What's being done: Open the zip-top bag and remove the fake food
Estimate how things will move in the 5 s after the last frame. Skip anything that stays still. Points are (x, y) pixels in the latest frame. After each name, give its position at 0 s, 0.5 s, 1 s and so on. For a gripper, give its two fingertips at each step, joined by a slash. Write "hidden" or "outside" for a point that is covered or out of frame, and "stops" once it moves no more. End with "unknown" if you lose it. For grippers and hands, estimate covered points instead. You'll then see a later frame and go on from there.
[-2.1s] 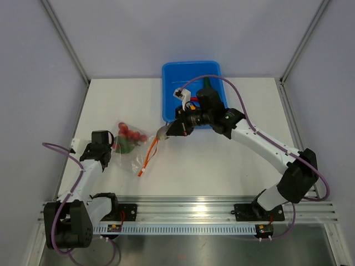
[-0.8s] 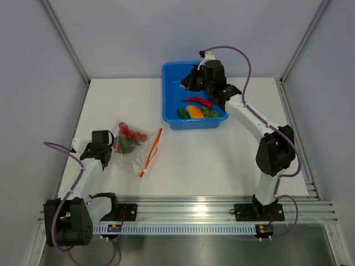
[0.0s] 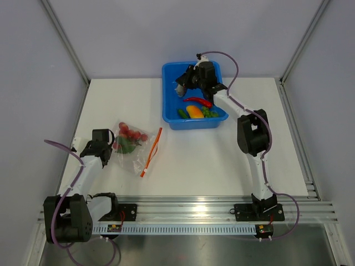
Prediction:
grey toy fish: (182, 89) (187, 91) (192, 94) stops
robot's right gripper: (176, 81)/(178, 81) (178, 85)/(187, 86) (188, 97)/(195, 98) (173, 129)/(178, 128) (162, 143)/(166, 142) (157, 151)/(160, 150) (149, 147)/(155, 144) (144, 145)/(152, 141) (143, 145)/(150, 142) (138, 141)/(144, 138) (138, 145)/(143, 142)

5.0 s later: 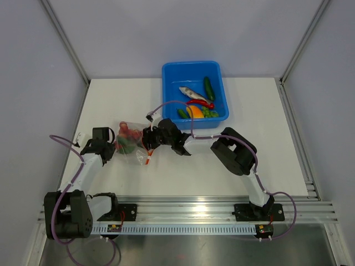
clear zip-top bag with orange zipper: (133, 141) (133, 141) (132, 141) (132, 144) (133, 149) (132, 154) (133, 154) (136, 153) stops
red toy fruit bunch with green leaves: (128, 138) (128, 139) (128, 140) (130, 143) (135, 151) (140, 162) (148, 163) (160, 156) (168, 130) (180, 110) (188, 91)
robot's left gripper: (110, 151)/(110, 151) (111, 151)/(111, 151) (112, 151)/(112, 151) (108, 154)/(108, 154) (104, 154)/(104, 154) (104, 156)/(104, 156) stops
robot's right gripper: (138, 145)/(143, 142) (138, 145)/(141, 143) (140, 144)/(140, 144) (144, 145)/(144, 145) (149, 152)/(149, 152) (154, 157)/(154, 157) (159, 156)/(159, 156) (165, 145)/(165, 145) (180, 121)/(180, 121) (189, 101)/(189, 101) (195, 82)/(195, 82)

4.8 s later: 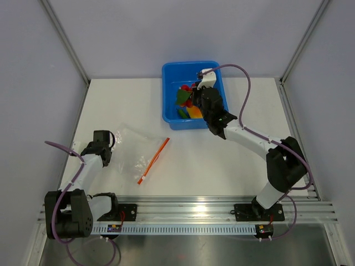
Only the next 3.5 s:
clear zip-top bag with orange zipper: (139, 152) (139, 152) (139, 152) (139, 151) (137, 146) (136, 133) stops
red toy fruit bunch with green leaves: (187, 96) (191, 84) (198, 87) (199, 82) (200, 79) stops
robot's left gripper: (104, 157)/(104, 157) (104, 157)/(104, 157) (104, 156)/(104, 156) (104, 156)/(104, 156) (105, 151)/(105, 151) (104, 136)/(103, 129) (105, 134)/(106, 115) (108, 129)/(116, 114)
robot's right gripper: (194, 88)/(194, 88) (198, 74)/(198, 74) (196, 77)/(205, 77) (196, 79)/(212, 79) (203, 99)/(218, 101) (199, 108)/(214, 110) (198, 109)/(214, 111) (207, 107)/(224, 110)

